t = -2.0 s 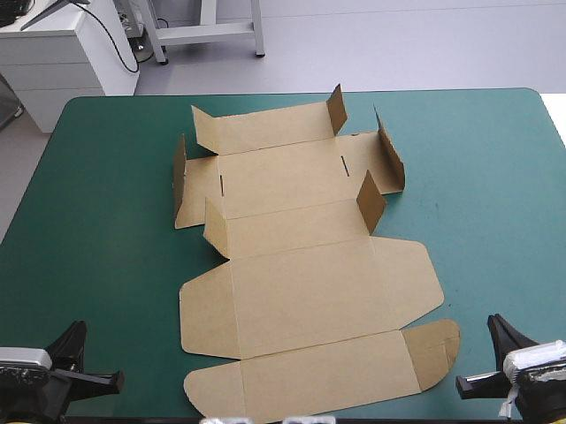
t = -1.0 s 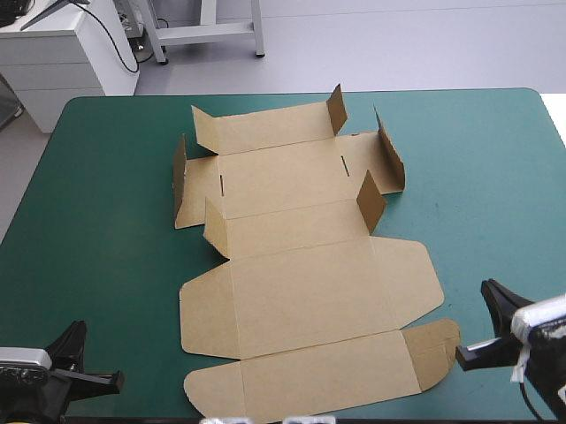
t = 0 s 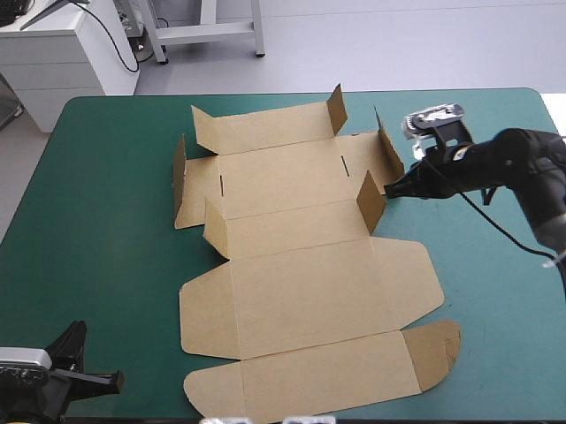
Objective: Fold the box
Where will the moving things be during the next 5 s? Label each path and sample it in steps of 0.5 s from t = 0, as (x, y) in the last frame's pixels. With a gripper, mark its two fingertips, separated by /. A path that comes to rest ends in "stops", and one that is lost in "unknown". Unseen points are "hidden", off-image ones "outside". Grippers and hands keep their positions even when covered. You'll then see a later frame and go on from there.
brown cardboard box: (309, 258) (309, 258) (309, 258) (310, 259) (315, 265) (321, 270) (324, 274) stops
left gripper: (80, 322)/(80, 322) (80, 322)/(80, 322) (80, 322)/(80, 322) (80, 322)/(80, 322) (80, 322)/(80, 322) (80, 322)/(80, 322) (80, 322)/(80, 322) (80, 322)/(80, 322) (78, 315)/(80, 316) (80, 286)/(86, 288) (110, 251)/(113, 256)
right gripper: (401, 183)/(414, 170) (387, 191)/(402, 180) (373, 200)/(390, 190) (359, 204)/(377, 196) (349, 193)/(360, 186) (339, 183)/(342, 176) (331, 182)/(332, 173) (324, 188)/(328, 174) (352, 148)/(364, 139) (371, 143)/(394, 138) (414, 188)/(436, 179)

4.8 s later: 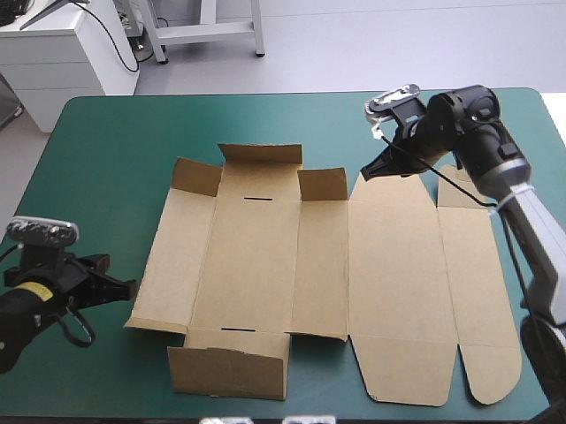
brown cardboard box: (325, 276) (325, 276) (325, 276) (325, 276) (325, 276) (327, 276) (331, 276) (324, 273) (311, 268) (300, 264) (304, 273)
left gripper: (103, 256)/(108, 261) (116, 245)/(119, 251) (126, 247)/(128, 260) (139, 260)/(132, 271) (165, 275)/(146, 282) (180, 280)/(162, 287) (185, 283)/(175, 288) (191, 240)/(184, 243) (197, 173)/(190, 175) (204, 109)/(198, 111) (230, 125)/(225, 129)
right gripper: (387, 169)/(412, 166) (444, 209)/(464, 194) (460, 255)/(480, 246) (464, 283)/(484, 279) (463, 288)/(485, 285) (464, 288)/(486, 286) (464, 289)/(486, 286) (464, 295)/(485, 292) (463, 303)/(485, 300) stops

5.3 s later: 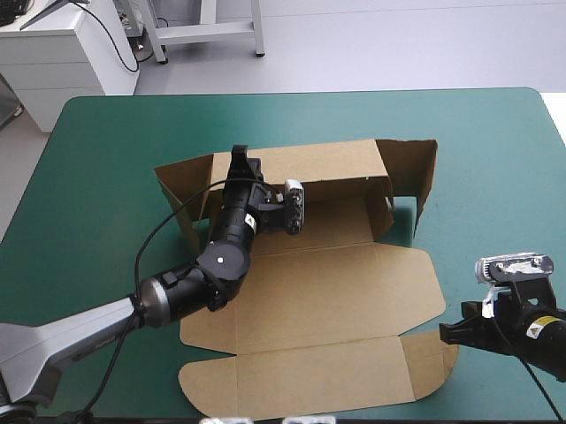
brown cardboard box: (308, 281) (302, 286) (302, 286) (302, 286) (302, 286) (301, 287) (289, 289) (288, 289) (286, 290) stops
left gripper: (241, 147)/(238, 153) (237, 166)/(236, 172) (237, 166)/(236, 172) (238, 166)/(237, 172) (238, 166)/(237, 172) (236, 164)/(235, 171) (239, 160)/(238, 166) stops
right gripper: (463, 306)/(486, 302) (462, 239)/(483, 233) (445, 158)/(461, 143) (418, 131)/(430, 119) (409, 136)/(422, 125) (406, 160)/(419, 151) (416, 181)/(430, 172) (431, 185)/(442, 173) (413, 210)/(420, 198) (402, 246)/(400, 225) (383, 248)/(390, 226)

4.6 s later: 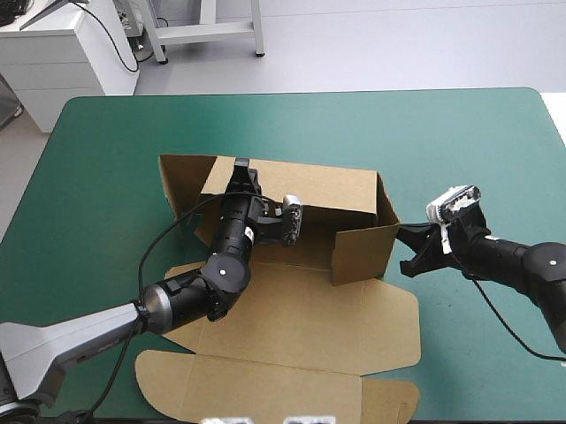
brown cardboard box: (282, 291) (282, 291) (281, 291) (283, 292) (287, 291) (288, 286) (289, 286) (291, 287) (296, 284) (300, 277) (304, 272)
left gripper: (241, 159)/(241, 165) (241, 159)/(241, 165) (241, 159)/(241, 165) (241, 159)/(241, 165) (240, 159)/(239, 165) (232, 158)/(232, 164) (233, 158)/(233, 164) (239, 159)/(238, 166) (250, 160)/(247, 180) (260, 176)/(256, 212) (251, 207)/(254, 243)
right gripper: (401, 252)/(396, 230) (380, 247)/(388, 225) (359, 242)/(381, 221) (351, 234)/(377, 218) (363, 222)/(379, 214) (355, 209)/(369, 201) (346, 212)/(368, 201) (351, 206)/(371, 199) (357, 199)/(370, 194) (358, 189)/(369, 185) (363, 182)/(373, 178)

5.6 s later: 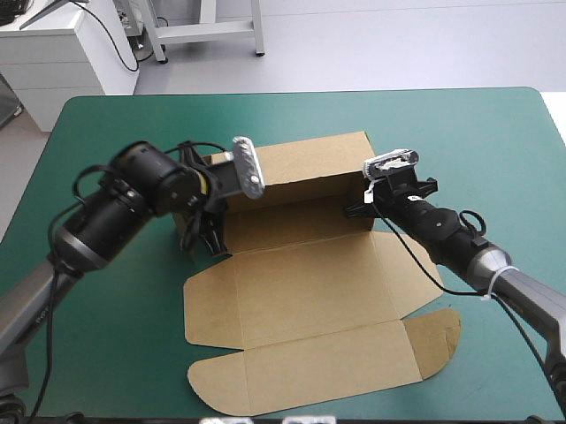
brown cardboard box: (304, 272) (304, 272) (304, 272) (305, 271) (308, 271) (311, 278) (320, 289) (321, 283) (317, 278) stops
left gripper: (200, 210)/(224, 256) (112, 171)/(112, 180) (84, 172)/(84, 185) (89, 175)/(89, 188) (93, 172)/(93, 186) (99, 169)/(100, 183) (106, 170)/(107, 184) stops
right gripper: (363, 182)/(373, 178) (363, 182)/(373, 178) (364, 181)/(374, 178) (369, 175)/(380, 172) (379, 170)/(390, 168) (388, 177)/(399, 174) (387, 190)/(397, 187) (384, 186)/(395, 184) (380, 173)/(403, 172) (376, 164)/(410, 167) (375, 182)/(410, 186)

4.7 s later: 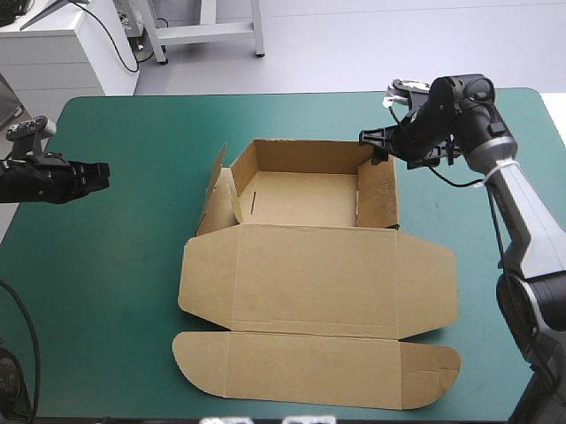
brown cardboard box: (315, 277) (315, 277) (315, 277) (319, 280) (342, 253) (347, 235) (322, 232) (341, 226) (344, 222) (343, 220) (340, 218)
left gripper: (108, 170)/(108, 184) (108, 170)/(108, 184) (108, 170)/(108, 184) (108, 171)/(108, 184) (110, 172)/(110, 185) (119, 169)/(121, 182) (169, 168)/(169, 177) (211, 165)/(211, 171) (218, 163)/(218, 169) (227, 153)/(227, 160) (242, 145)/(242, 153)
right gripper: (375, 163)/(410, 167) (376, 194)/(410, 199) (374, 207)/(404, 211) (382, 207)/(393, 204) (415, 175)/(427, 171) (437, 154)/(448, 149) (421, 153)/(433, 148) (422, 148)/(433, 145) (417, 147)/(428, 144) stops

